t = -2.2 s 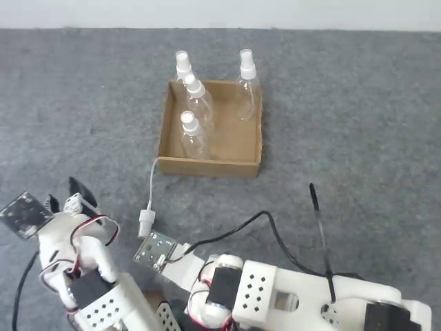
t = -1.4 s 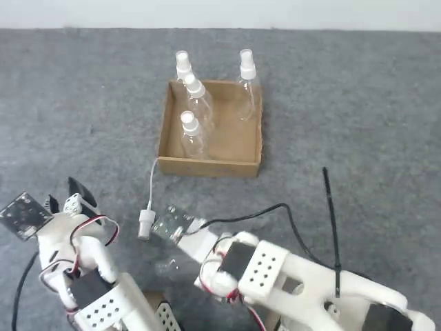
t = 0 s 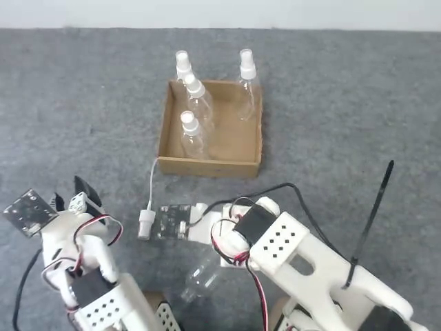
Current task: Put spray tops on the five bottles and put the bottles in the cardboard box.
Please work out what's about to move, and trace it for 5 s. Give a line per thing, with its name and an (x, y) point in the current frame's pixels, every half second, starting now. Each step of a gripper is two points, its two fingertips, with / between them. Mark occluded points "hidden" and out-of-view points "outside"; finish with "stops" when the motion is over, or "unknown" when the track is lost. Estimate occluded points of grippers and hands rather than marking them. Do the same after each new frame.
clear plastic bottle: (203, 277) (203, 277) (203, 278) (203, 279) (200, 280) (198, 282) (202, 285) (206, 289) (212, 283) (218, 277) (217, 278)
right gripper: (219, 257)/(227, 228) (220, 255)/(220, 205) (220, 261)/(218, 219) (220, 265)/(215, 229) (218, 265)/(209, 219) (216, 266)/(205, 214) (219, 270)/(209, 224) (223, 273)/(214, 234) (228, 264)/(222, 222) (234, 254)/(231, 210) (227, 260)/(216, 210)

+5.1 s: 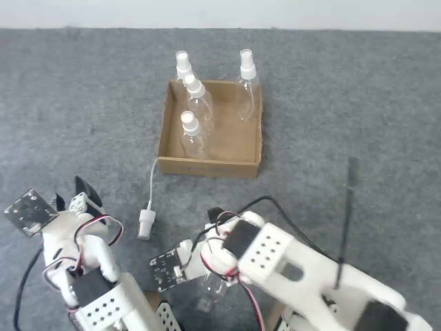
clear plastic bottle: (216, 279) (203, 281) (213, 266) (223, 250) (231, 238) hidden hidden hidden hidden hidden hidden
left gripper: (56, 192)/(76, 176) (56, 192)/(76, 176) (58, 191)/(78, 175) (60, 189)/(80, 173) (61, 188)/(81, 172) (61, 188)/(81, 172) (61, 188)/(81, 172) (61, 188)/(81, 172) (61, 188)/(81, 172) (61, 188)/(81, 172) (64, 190)/(85, 176)
right gripper: (225, 261)/(213, 210) (220, 277)/(208, 252) (226, 266)/(216, 239) (231, 254)/(224, 227) (235, 246)/(230, 219) (233, 250)/(227, 226) (232, 252)/(224, 228) (231, 252)/(223, 228) (227, 250)/(225, 226) (228, 257)/(223, 233) (229, 247)/(232, 225)

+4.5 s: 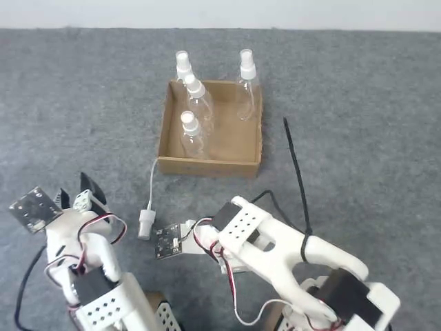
clear plastic bottle: hidden hidden hidden hidden hidden (277, 146) (283, 141) stops
white spray top with tube: (147, 214) (147, 214) (147, 214) (147, 214) (147, 214) (147, 214) (147, 214) (147, 214) (139, 214) (132, 212) (131, 218)
left gripper: (61, 188)/(81, 172) (64, 190)/(85, 176) (66, 191)/(88, 179) (69, 195)/(93, 186) (72, 199)/(98, 194) (84, 204)/(112, 203) (109, 210)/(138, 212) (128, 198)/(157, 200) (126, 185)/(155, 187) (92, 186)/(118, 184) (64, 207)/(90, 206)
right gripper: (228, 257)/(223, 233) (229, 247)/(232, 225) (229, 237)/(242, 217) (238, 214)/(256, 194) (251, 181)/(273, 162) (261, 158)/(287, 140) (267, 151)/(293, 134) (269, 148)/(296, 132) stops

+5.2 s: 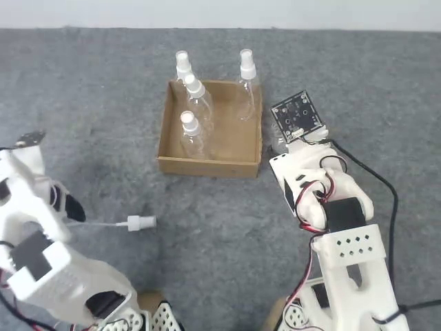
clear plastic bottle: (285, 139) (285, 139) (285, 139) (285, 140) (285, 140) (285, 140) (285, 140) (283, 142) (280, 147) (277, 153) (267, 161)
white spray top with tube: (132, 223) (132, 225) (132, 226) (132, 226) (132, 226) (133, 227) (133, 227) (131, 215) (123, 185) (115, 155) (110, 139)
left gripper: (59, 221)/(85, 220) (61, 217)/(86, 219) (76, 211)/(99, 215) (108, 208)/(129, 216) (127, 213)/(146, 223) (133, 214)/(149, 224) (140, 216)/(152, 225) (138, 205)/(150, 213) (125, 175)/(139, 180) (111, 145)/(128, 147) (100, 129)/(120, 128)
right gripper: (269, 148)/(296, 132) (269, 148)/(296, 132) (268, 148)/(295, 132) (268, 148)/(295, 133) (268, 148)/(295, 133) (268, 148)/(295, 133) (268, 148)/(295, 133) (267, 150)/(293, 135) (264, 154)/(289, 138) (260, 159)/(286, 142) (250, 167)/(275, 148)

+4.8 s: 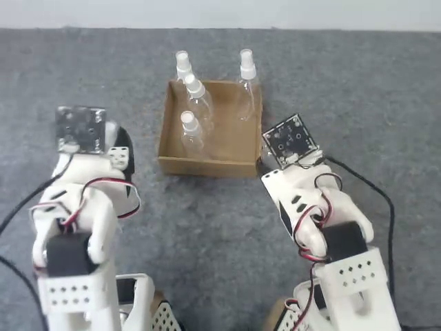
clear plastic bottle: (275, 156) (256, 168) (237, 180) (219, 194) (207, 205) (205, 208) (205, 208) (206, 207) (208, 202) (210, 197) (219, 194)
white spray top with tube: (111, 137) (108, 144) (106, 151) (110, 152) (115, 150) (121, 151) (128, 155) (139, 157) (159, 161) (179, 164) (198, 174)
left gripper: (103, 127)/(121, 127) (96, 132)/(118, 129) (89, 138)/(115, 131) (92, 138)/(119, 131) (97, 137)/(125, 130) (103, 137)/(131, 131) (111, 141)/(140, 135) (122, 143)/(151, 140) (144, 146)/(171, 145) (166, 149)/(191, 150) (188, 154)/(212, 162)
right gripper: (258, 161)/(283, 144) (239, 175)/(263, 153) (219, 188)/(243, 162) (200, 201)/(221, 174) (188, 210)/(207, 185) (187, 214)/(205, 188) (187, 214)/(205, 188) (188, 213)/(205, 187) (188, 207)/(207, 181) (189, 202)/(209, 174) (194, 197)/(214, 170)

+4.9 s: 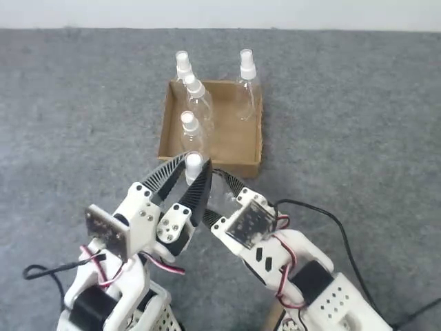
clear plastic bottle: (217, 194) (224, 194) (227, 194) (227, 195) (227, 195) (227, 195) (229, 193) (227, 189) (224, 186) (223, 183) (225, 180)
white spray top with tube: (197, 172) (202, 180) (206, 184) (208, 185) (209, 184) (206, 187) (209, 184) (218, 190) (227, 198) (234, 202) (237, 199)
left gripper: (187, 152)/(209, 159) (191, 159)/(220, 171) (181, 159)/(215, 171) (158, 150)/(194, 158) (155, 144)/(190, 148) (134, 141)/(168, 144) (132, 140)/(163, 139) (156, 147)/(187, 151) (182, 155)/(211, 164) (183, 157)/(213, 167) (136, 149)/(167, 151)
right gripper: (194, 198)/(213, 170) (196, 196)/(217, 169) (198, 195)/(219, 169) (198, 194)/(219, 170) (199, 193)/(220, 170) (197, 195)/(219, 170) (200, 192)/(223, 167) (202, 192)/(224, 167) (203, 193)/(224, 168) (205, 192)/(226, 167) (209, 186)/(230, 164)

